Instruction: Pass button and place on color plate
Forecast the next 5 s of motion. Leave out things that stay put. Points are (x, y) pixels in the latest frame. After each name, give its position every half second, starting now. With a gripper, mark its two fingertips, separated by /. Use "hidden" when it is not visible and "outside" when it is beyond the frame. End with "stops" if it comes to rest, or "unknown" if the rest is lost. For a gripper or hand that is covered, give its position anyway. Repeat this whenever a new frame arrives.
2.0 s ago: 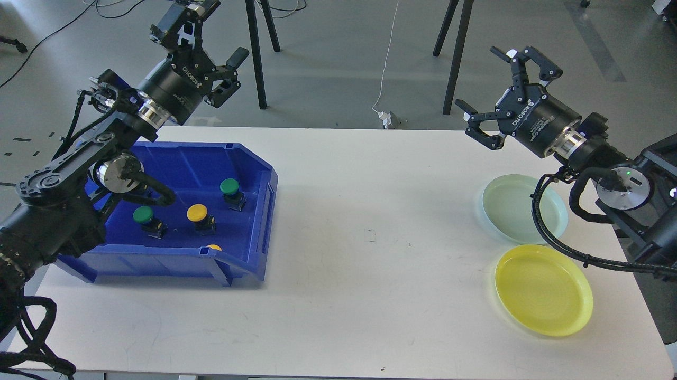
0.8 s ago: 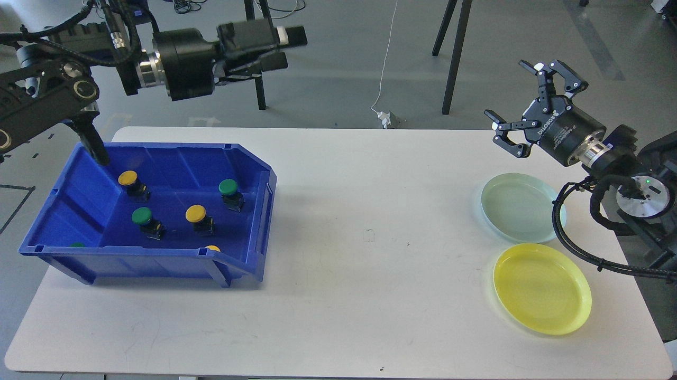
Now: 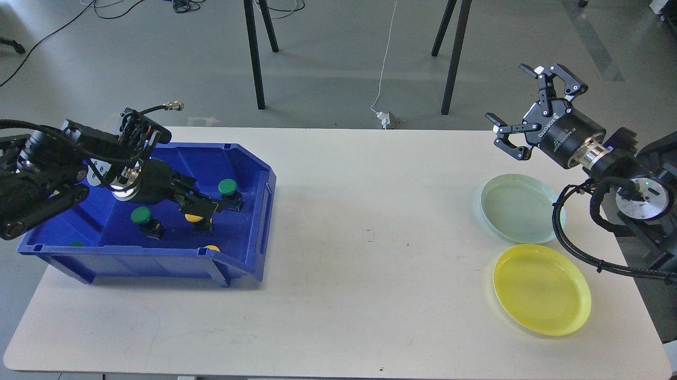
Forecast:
yellow push button: (200, 218) (200, 218) (202, 221) (203, 216) (217, 166) (353, 113) (383, 126) (383, 127) stops
robot's left gripper: (216, 204)/(188, 183) (219, 219)/(193, 202) (208, 222)/(193, 212) (201, 214)/(200, 214) (198, 153)/(197, 152) (347, 99)/(347, 101) (369, 115)/(369, 116) stops
robot's right gripper: (520, 66)/(488, 111) (521, 75)/(490, 119) (521, 82)/(490, 125) (521, 86)/(490, 129) (549, 76)/(512, 115) (508, 105)/(480, 153) (474, 115)/(443, 165) (423, 106)/(397, 157) (411, 110)/(389, 161) (395, 114)/(381, 150) (379, 125)/(379, 127)

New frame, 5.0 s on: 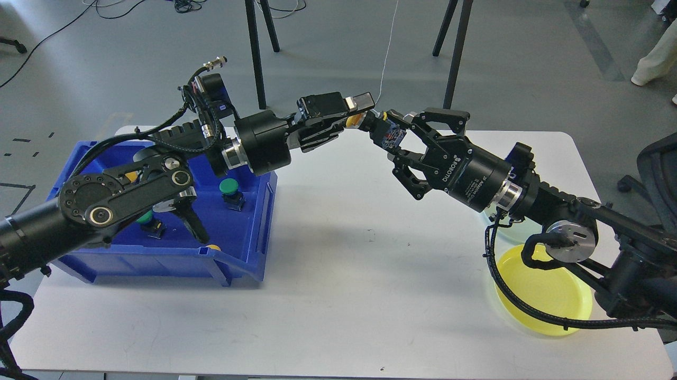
yellow push button: (378, 128) (379, 126) (430, 125) (549, 248) (571, 276) (542, 270) (532, 273) stops
green push button: (148, 222) (148, 222) (148, 222) (148, 222) (148, 222) (148, 222) (148, 222) (150, 222) (156, 208) (169, 181) (241, 140)
robot's left gripper: (368, 113)/(367, 114) (365, 96)/(358, 116) (354, 83)/(349, 113) (290, 62)/(285, 94) (213, 148)/(185, 142) (166, 188)/(132, 176) (154, 210)/(119, 197) (151, 220)/(125, 210) (139, 219)/(137, 218) (153, 182)/(150, 181) (290, 103)/(290, 105)
robot's right gripper: (379, 125)/(379, 126) (382, 124)/(382, 124) (438, 126)/(438, 126) (551, 247)/(551, 247) (591, 272)/(570, 296) (611, 244)/(572, 277) (618, 223)/(572, 254) (617, 230)/(573, 261) (617, 235)/(572, 266) (612, 223)/(569, 256) (524, 124)/(486, 169)

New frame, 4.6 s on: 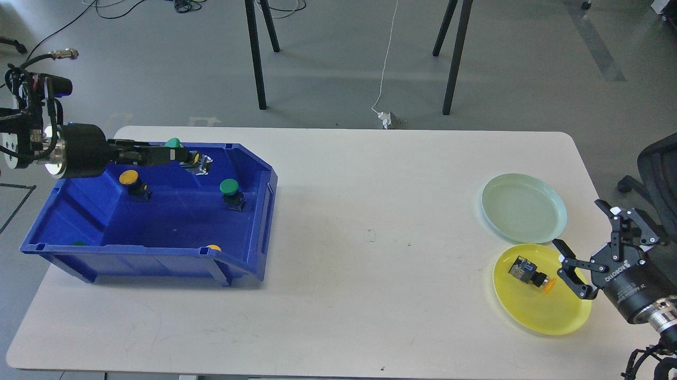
green push button: (188, 157) (258, 135) (323, 114) (320, 113) (318, 110) (317, 108) (317, 109) (316, 109) (316, 108) (324, 107) (370, 95)
robot's left gripper: (176, 150)/(174, 150) (306, 117)/(305, 119) (308, 116)/(307, 118) (307, 115)/(306, 117) (304, 114)/(304, 116) (304, 114)/(304, 116) (303, 114)/(303, 115) (303, 114)/(302, 115) (303, 114)/(302, 116) (303, 104)/(296, 126) (297, 88)/(293, 119)
robot's right gripper: (594, 197)/(555, 234) (493, 113)/(460, 160) (396, 91)/(378, 137) (365, 91)/(349, 134) (348, 94)/(337, 125) (347, 94)/(335, 124) (349, 98)/(338, 130) (337, 98)/(326, 128) (330, 100)/(324, 115) (326, 108)/(326, 108) (388, 93)/(388, 93)

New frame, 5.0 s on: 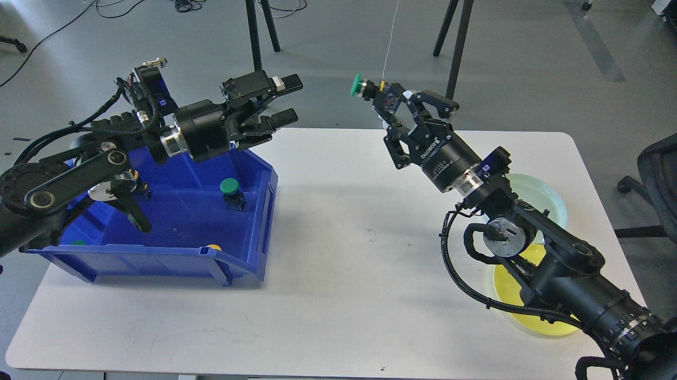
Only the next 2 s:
green push button: (376, 93) (466, 149) (524, 189) (531, 204) (534, 209)
robot's left gripper: (297, 88)/(293, 119) (296, 88)/(292, 119) (296, 88)/(292, 119) (292, 82)/(290, 116) (224, 44)/(245, 90)
robot's right gripper: (396, 92)/(396, 93) (525, 163)/(524, 164) (542, 178)/(513, 201) (542, 150)/(506, 180) (541, 68)/(497, 110)

